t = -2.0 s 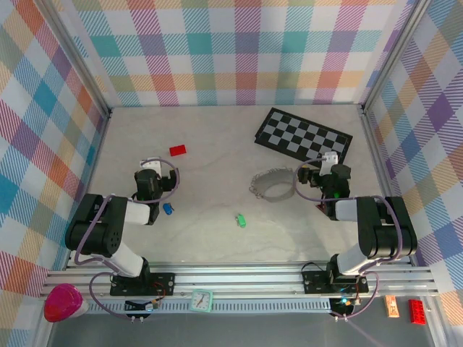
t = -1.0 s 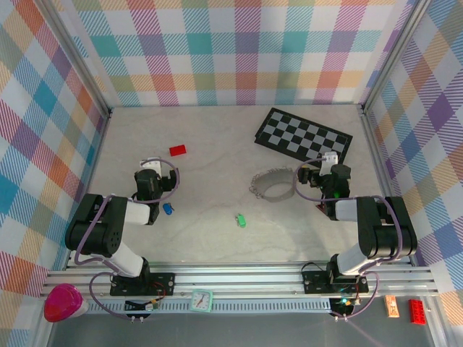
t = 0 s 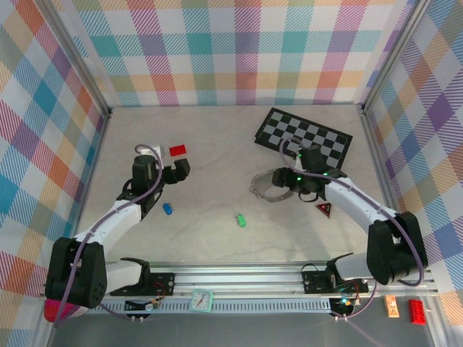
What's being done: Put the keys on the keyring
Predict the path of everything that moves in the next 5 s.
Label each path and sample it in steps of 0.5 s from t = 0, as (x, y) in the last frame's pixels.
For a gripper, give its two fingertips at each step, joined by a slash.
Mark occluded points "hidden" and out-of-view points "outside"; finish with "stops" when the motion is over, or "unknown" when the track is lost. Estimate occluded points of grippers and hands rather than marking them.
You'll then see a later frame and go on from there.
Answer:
large metal keyring with small rings: (274, 184) (274, 184) (274, 184) (275, 184) (276, 187) (280, 200) (279, 207) (278, 209) (277, 209) (277, 209) (279, 202)
robot's left gripper: (162, 166)/(185, 162) (178, 175)/(199, 172) (181, 177)/(203, 173) (181, 177)/(203, 173) (180, 176)/(201, 172) (182, 177)/(203, 173) (186, 175)/(208, 172) (188, 175)/(210, 173) (188, 175)/(210, 173) (187, 175)/(209, 173) (186, 166)/(209, 166)
robot's right gripper: (275, 179)/(290, 184) (264, 195)/(271, 201) (260, 198)/(263, 202) (258, 197)/(259, 200) (268, 201)/(268, 201) (276, 218)/(276, 218) (277, 228)/(277, 228) (274, 227)/(277, 227) (276, 226)/(276, 226) (276, 227)/(277, 227) (279, 214)/(279, 214)

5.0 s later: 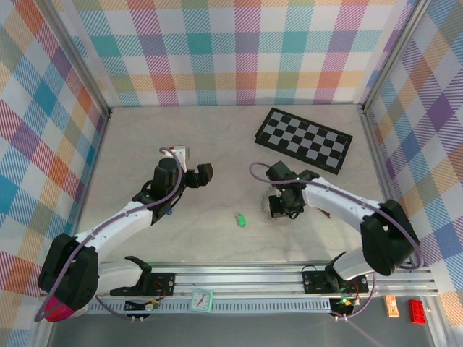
large metal keyring with small rings: (279, 202) (272, 190) (265, 177) (252, 187) (242, 191) (238, 193) (237, 194) (233, 196) stops
robot's left gripper: (186, 166)/(209, 165) (187, 144)/(210, 152) (190, 137)/(208, 148) (216, 151)/(222, 162) (231, 169)/(233, 179) (233, 182)/(234, 190) (234, 184)/(234, 190) (234, 188)/(234, 188) (233, 186)/(233, 186) stops
robot's right gripper: (278, 213)/(278, 213) (266, 171)/(266, 171) (258, 165)/(258, 165) (244, 175)/(244, 175) (240, 182)/(240, 182) (238, 183)/(238, 183) (234, 184)/(234, 184) (232, 186)/(232, 186) (245, 188)/(247, 176) (239, 199)/(239, 190) (241, 198)/(242, 188)

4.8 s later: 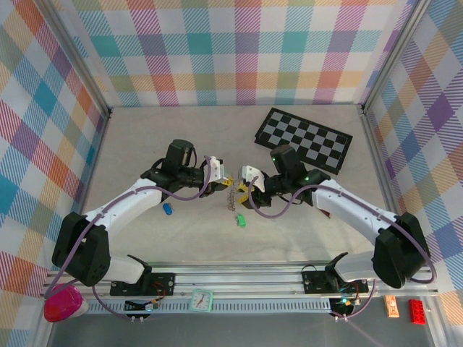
large metal keyring with small rings: (232, 193) (233, 195) (234, 192) (233, 183) (225, 173) (214, 163) (219, 183) (218, 187) (215, 191) (215, 194) (217, 198)
robot's left gripper: (233, 182)/(233, 182) (234, 183)/(234, 183) (233, 182)/(233, 182) (232, 176)/(232, 177) (225, 170)/(225, 170) (218, 162)/(218, 162) (218, 170)/(218, 170) (219, 177)/(219, 177) (218, 179)/(218, 179) (200, 166)/(210, 154) (199, 165)/(208, 174)
robot's right gripper: (238, 201)/(238, 192) (239, 196)/(241, 185) (236, 204)/(236, 194) (244, 191)/(245, 183) (222, 208)/(223, 201) (213, 180)/(216, 175) (217, 181)/(220, 176) (217, 183)/(220, 177) (217, 181)/(218, 179) stops

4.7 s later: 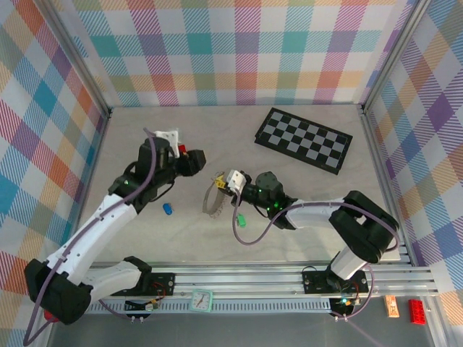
robot's left gripper: (189, 155)/(203, 154) (206, 168)/(211, 178) (217, 179)/(218, 188) (216, 184)/(216, 194) (217, 186)/(217, 192) (217, 187)/(217, 191) (217, 189)/(217, 190) (218, 185)/(218, 185) (217, 183)/(217, 183) (212, 179)/(212, 179) (209, 182)/(209, 182)
robot's right gripper: (216, 181)/(216, 181) (219, 184)/(219, 183) (224, 189)/(224, 189) (223, 189)/(223, 189) (220, 188)/(220, 188) (220, 190)/(220, 190) (222, 191)/(223, 184) (231, 191)/(232, 185) (238, 188)/(240, 183) (244, 217)/(250, 216) (239, 223)/(248, 221)

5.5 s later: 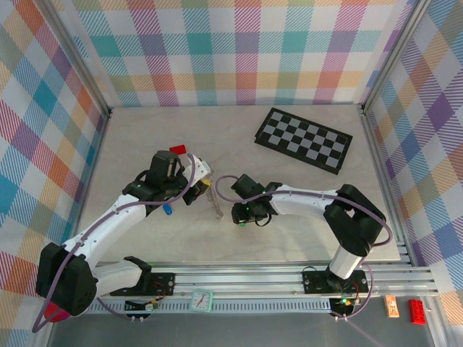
large metal keyring with small rings: (213, 194) (213, 194) (205, 188) (200, 180) (201, 181) (201, 181) (202, 182) (206, 185) stops
key with green tag: (240, 220) (240, 220) (240, 220) (240, 220) (242, 220) (247, 220) (249, 219) (252, 217) stops
robot's left gripper: (208, 183)/(208, 183) (209, 184)/(209, 184) (196, 173)/(196, 173) (195, 171)/(195, 171) (194, 170)/(194, 170) (194, 170)/(194, 170) (195, 170)/(195, 170) (199, 174)/(200, 174) (202, 175)/(202, 175) stops
robot's right gripper: (237, 218)/(246, 217) (238, 212)/(243, 205) (239, 215)/(241, 206) (234, 215)/(234, 207) (235, 220)/(235, 213) (241, 215)/(241, 215) (245, 210)/(245, 210) (250, 208)/(250, 208) (252, 206)/(252, 205) (251, 206)/(254, 206) (253, 208)/(257, 207)

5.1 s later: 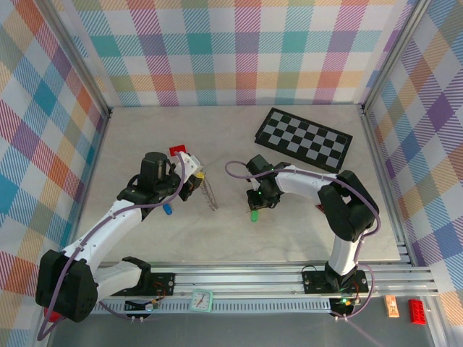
large metal keyring with small rings: (207, 187) (207, 187) (208, 188) (214, 196) (223, 209) (224, 209) (223, 208) (221, 204) (220, 204) (223, 207) (226, 210)
key with green tag: (253, 215) (255, 215) (254, 212) (247, 199) (236, 196) (230, 198) stops
robot's left gripper: (203, 176)/(203, 176) (203, 176)/(203, 176) (203, 176)/(203, 176) (210, 186)/(211, 186) (221, 196)/(221, 196) (222, 197)/(222, 197) (222, 198)/(222, 198) (220, 195)/(220, 195) (219, 196)/(219, 196) (219, 198)/(219, 198) (223, 197)/(223, 197)
robot's right gripper: (253, 208)/(257, 207) (255, 208)/(256, 208) (255, 205)/(255, 205) (243, 194)/(243, 193) (235, 194)/(235, 194) (227, 199)/(227, 199) (226, 193)/(226, 193) (225, 192)/(225, 191) (225, 193)/(225, 193) (224, 196)/(225, 195) (230, 194)/(234, 188)

